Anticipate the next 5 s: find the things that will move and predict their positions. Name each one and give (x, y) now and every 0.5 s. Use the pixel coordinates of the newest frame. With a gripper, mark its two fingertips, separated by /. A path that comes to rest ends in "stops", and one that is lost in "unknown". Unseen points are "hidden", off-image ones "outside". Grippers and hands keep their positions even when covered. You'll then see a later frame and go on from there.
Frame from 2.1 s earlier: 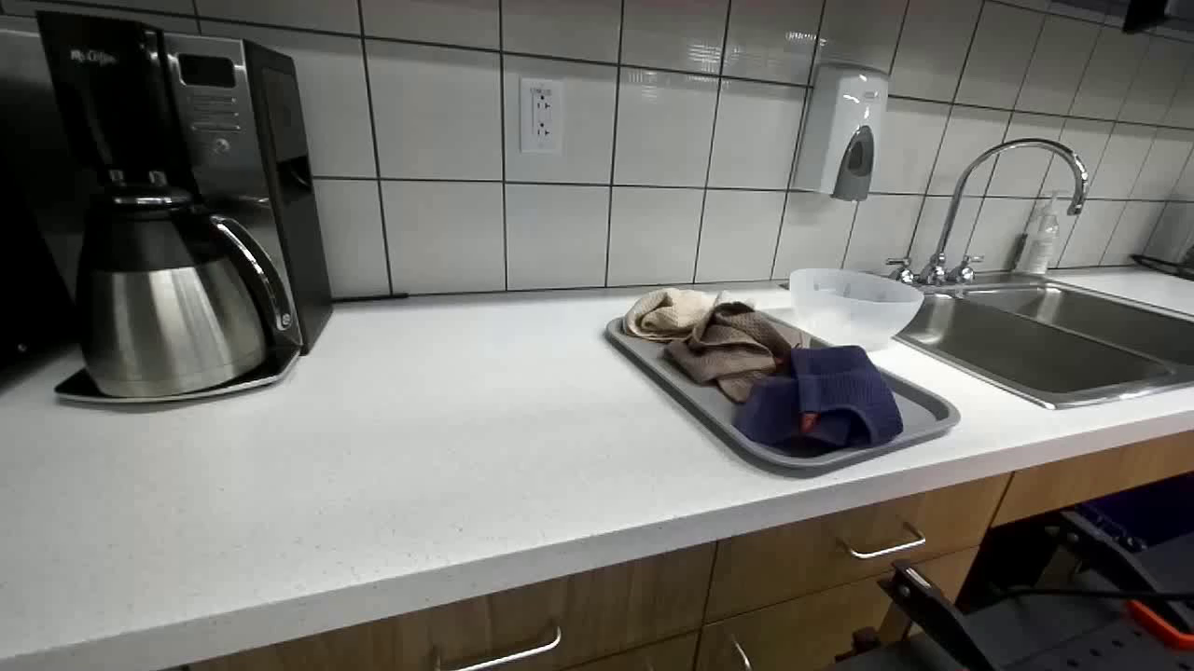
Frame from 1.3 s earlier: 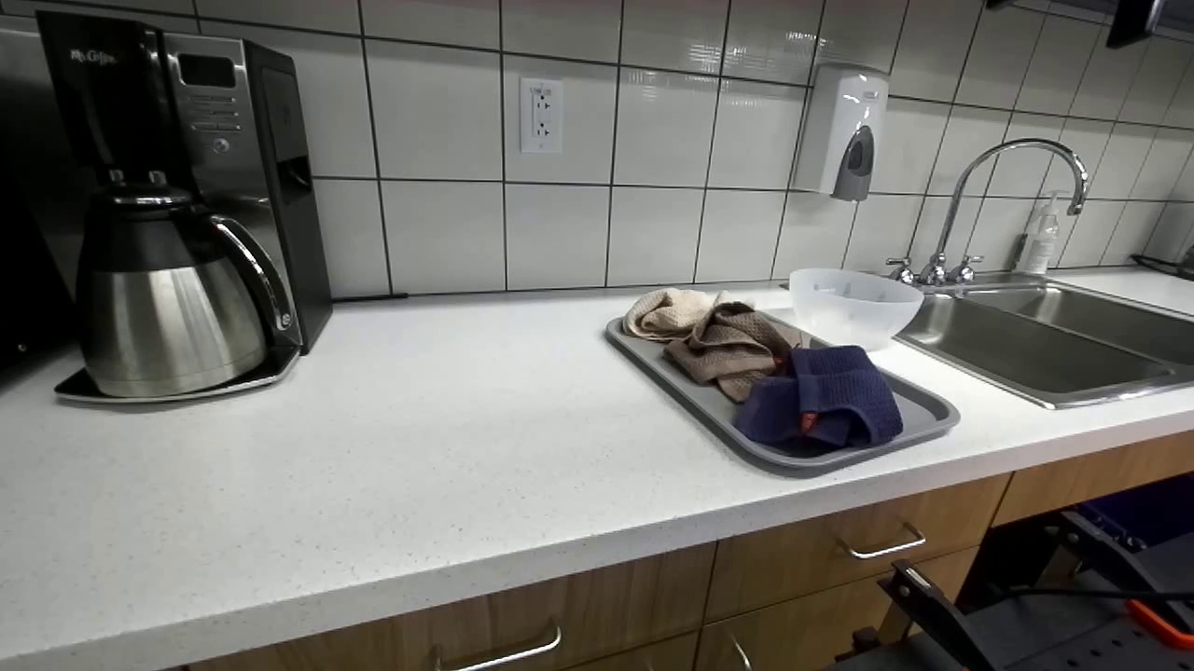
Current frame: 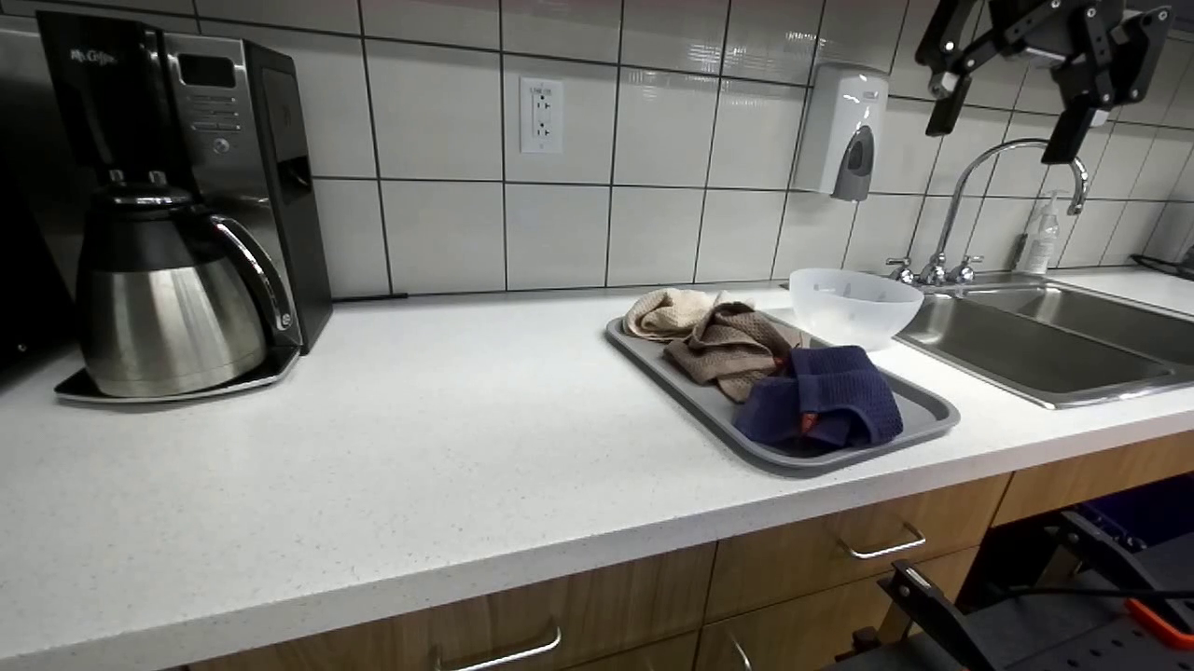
gripper: (1048, 162)/(944, 136) (1033, 198)/(930, 174) (993, 241)/(896, 220) (949, 275)/(859, 257) (928, 315)/(842, 300) (920, 347)/(834, 335) (911, 371)/(826, 361) (906, 391)/(823, 383) (904, 408)/(822, 400) (900, 420)/(828, 413) (873, 424)/(848, 421)

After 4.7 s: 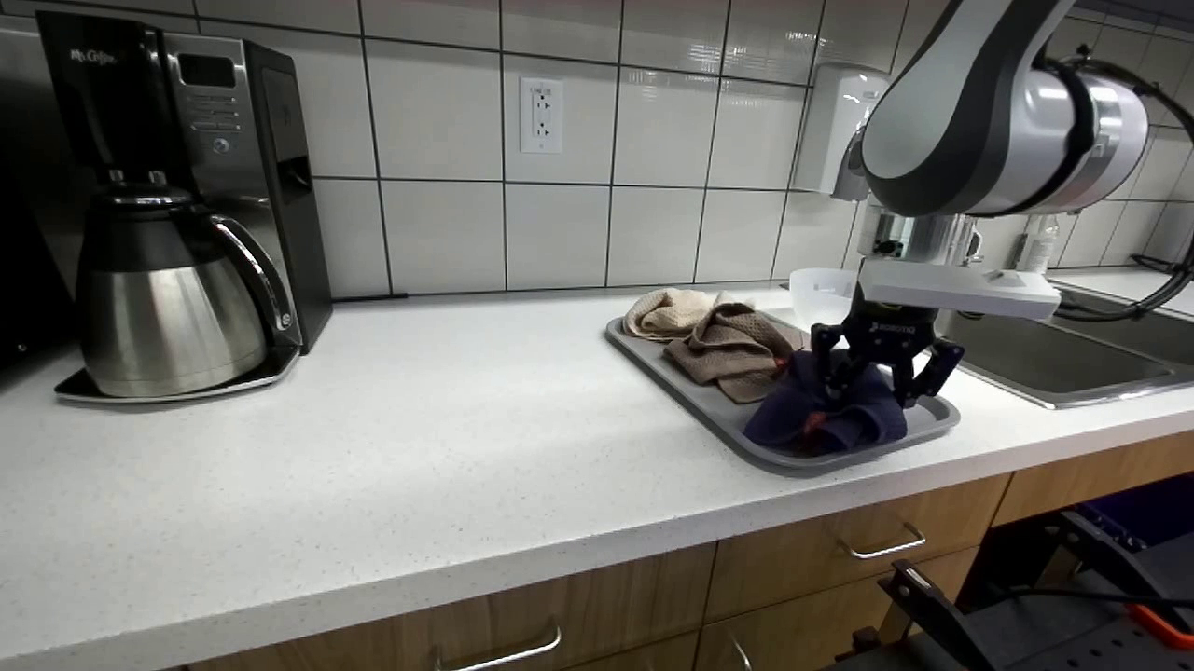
navy blue towel: (825, 403) (825, 401) (823, 385) (826, 355) (823, 320) (795, 296) (764, 289) (726, 294) (685, 307) (645, 329) (604, 352)
gripper: (888, 424)/(838, 419) (865, 422)/(854, 421) (861, 404)/(851, 402) (862, 359)/(852, 357) (863, 316)/(852, 314) (836, 288)/(825, 286) (795, 287)/(785, 285) (759, 288)/(748, 286) (713, 294)/(703, 293) (666, 308)/(657, 308) (631, 336)/(621, 336)

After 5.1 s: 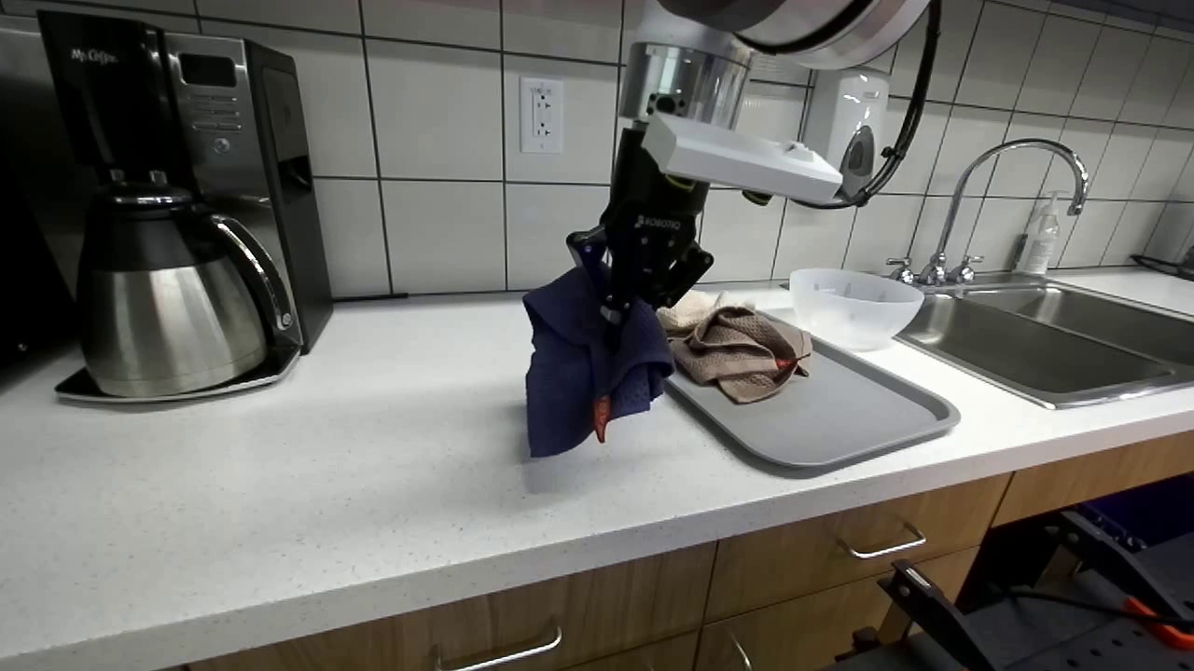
navy blue towel: (593, 358) (579, 382) (574, 405) (578, 424) (582, 434) (586, 443) stops
gripper: (625, 344)/(615, 345) (607, 367)/(598, 368) (604, 388)/(594, 389) (610, 406)/(597, 407) (634, 393)/(576, 398) (644, 362)/(566, 365) (655, 326)/(578, 324) (685, 305)/(611, 300) (728, 297)/(660, 291) (752, 292)/(689, 288) (780, 292)/(721, 288)

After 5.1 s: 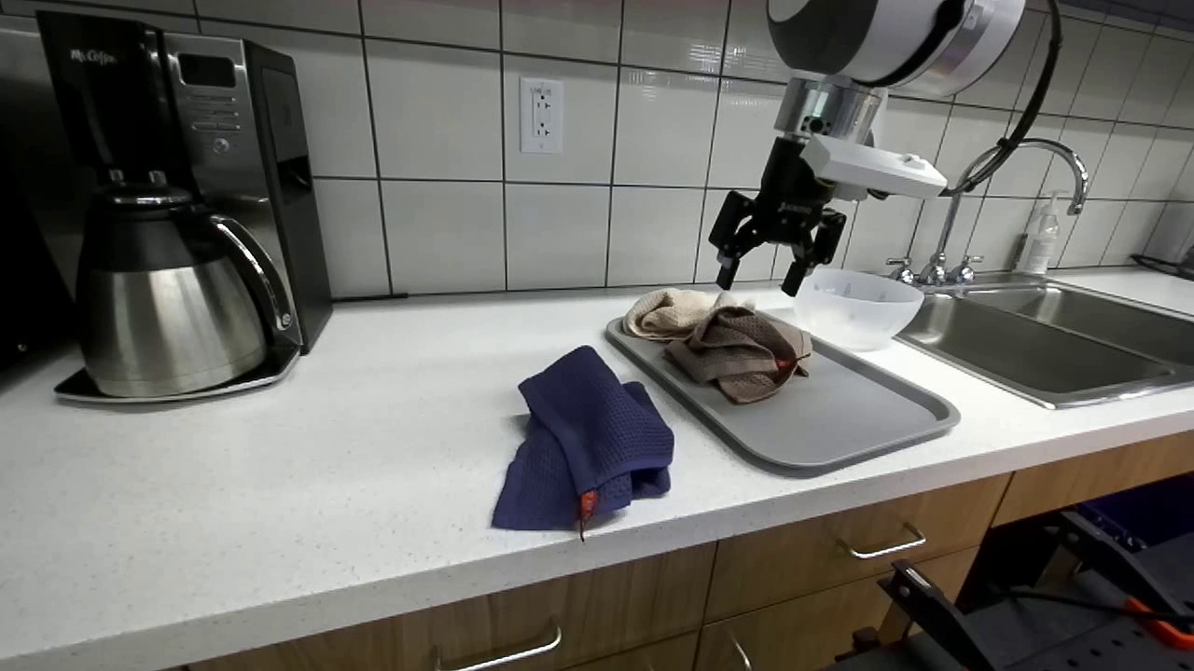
gripper: (784, 292)/(726, 288) (803, 303)/(746, 300) (793, 315)/(739, 314) (778, 317)/(724, 316) (773, 319)/(720, 318) (772, 320)/(720, 321) (778, 343)/(726, 344) (764, 352)/(726, 353) (746, 354)/(737, 354) (743, 352)/(740, 352) (743, 337)/(740, 337)

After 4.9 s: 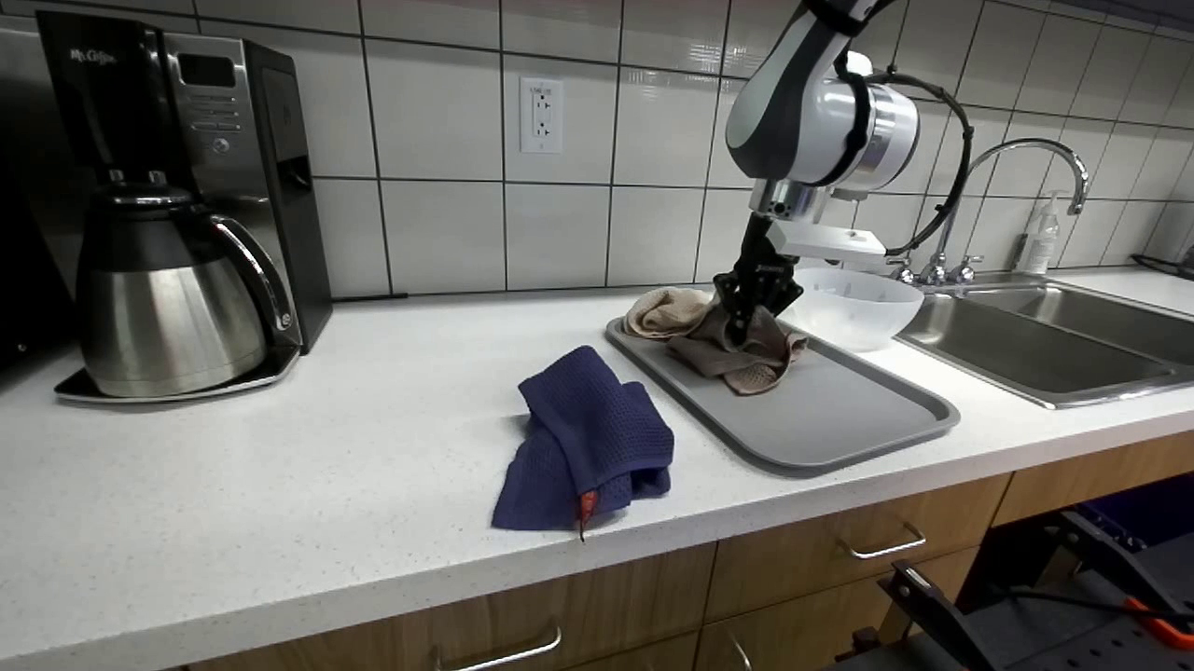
brown towel: (739, 349) (738, 337) (734, 324) (723, 318) (709, 317) (714, 307) (741, 295) (763, 284) (771, 274) (768, 262) (752, 259)
gripper: (742, 343)/(739, 343) (745, 323)/(742, 323) (740, 304)/(737, 304) (729, 296)/(726, 296) (709, 294)/(706, 294) (713, 286)/(710, 286) (746, 273)/(743, 273) (772, 260)/(769, 260) (782, 251)/(779, 251) (777, 240)/(774, 240) (762, 236)/(759, 236)

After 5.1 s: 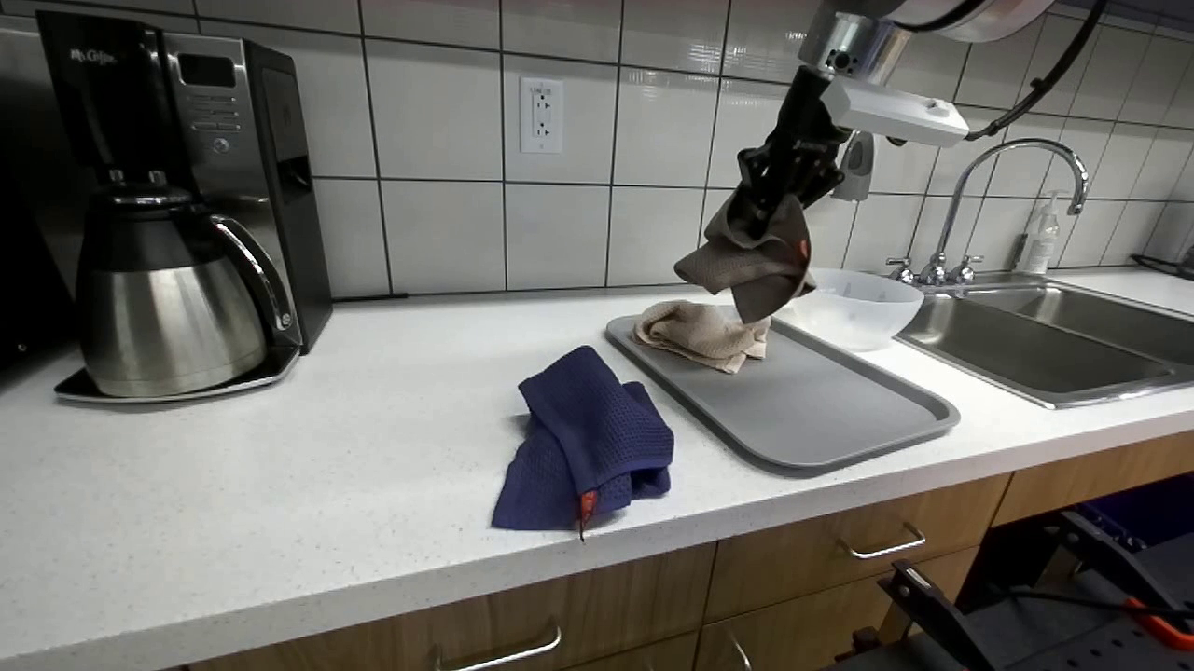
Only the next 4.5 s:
brown towel: (750, 259) (717, 261) (682, 265) (639, 273) (599, 278) (566, 283) (544, 292) (520, 304) (500, 310) (485, 323)
gripper: (759, 236)/(756, 236) (726, 237)/(722, 237) (687, 239)/(684, 239) (646, 247)/(642, 247) (604, 249)/(601, 249) (570, 252)/(566, 253) (546, 262)/(542, 262) (523, 272)/(520, 273) (500, 278)/(496, 279) (486, 290)/(482, 291)

